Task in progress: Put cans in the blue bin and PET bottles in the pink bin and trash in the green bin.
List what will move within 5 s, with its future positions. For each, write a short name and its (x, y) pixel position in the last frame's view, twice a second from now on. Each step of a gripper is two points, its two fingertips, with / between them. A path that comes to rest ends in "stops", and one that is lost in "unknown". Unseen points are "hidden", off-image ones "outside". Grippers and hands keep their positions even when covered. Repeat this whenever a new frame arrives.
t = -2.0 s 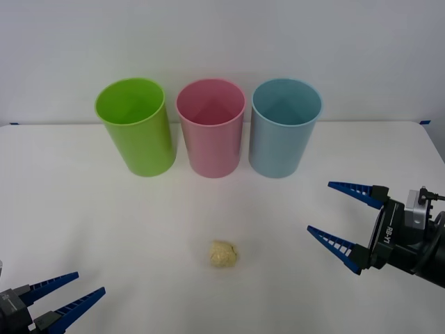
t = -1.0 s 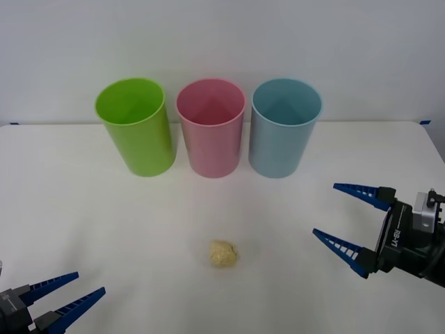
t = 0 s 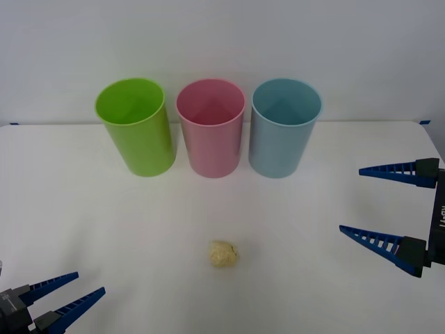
robot's right gripper: (346, 226)/(363, 175) (327, 232)/(345, 179) (312, 248)/(328, 197) (288, 245)/(304, 200) (263, 252)/(279, 210) (247, 263)/(263, 221) (227, 268)/(245, 228) (218, 270)/(237, 231) (212, 272)/(231, 233) (205, 272)/(224, 235) (204, 271)/(223, 233)

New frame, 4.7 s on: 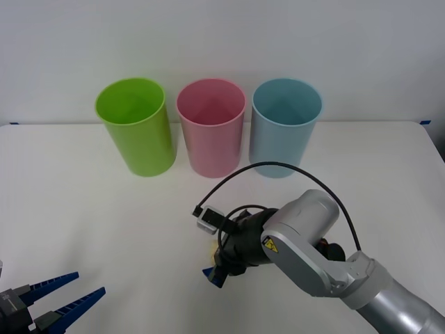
crumpled yellow paper ball: (223, 254) (223, 254) (224, 252) (226, 250) (228, 246) (227, 241) (230, 221) (221, 182) (197, 121) (160, 61) (120, 30)
robot's right gripper: (204, 271)/(223, 233) (204, 273)/(223, 235) (208, 269)/(221, 241) (217, 253)/(218, 251) (219, 246)/(220, 244) (213, 244)/(214, 242) (221, 219)/(222, 217) (207, 176)/(208, 174) (180, 111)/(182, 110) (143, 40)/(146, 38) (100, 16)/(103, 15)

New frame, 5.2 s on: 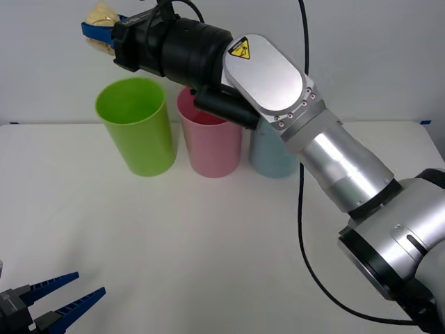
crumpled yellow paper ball: (105, 29) (95, 40) (111, 56) (122, 72) (127, 81) (124, 79) hidden hidden hidden hidden hidden
robot's right gripper: (87, 19)/(90, 18) (79, 33)/(82, 32) (98, 53)/(100, 52) (110, 69)/(112, 68) (114, 79)/(116, 78) (106, 79)/(120, 71) (91, 84)/(129, 60) (80, 51)/(122, 30) (90, 15)/outside (168, 88)/(201, 47) (233, 184)/(256, 135)

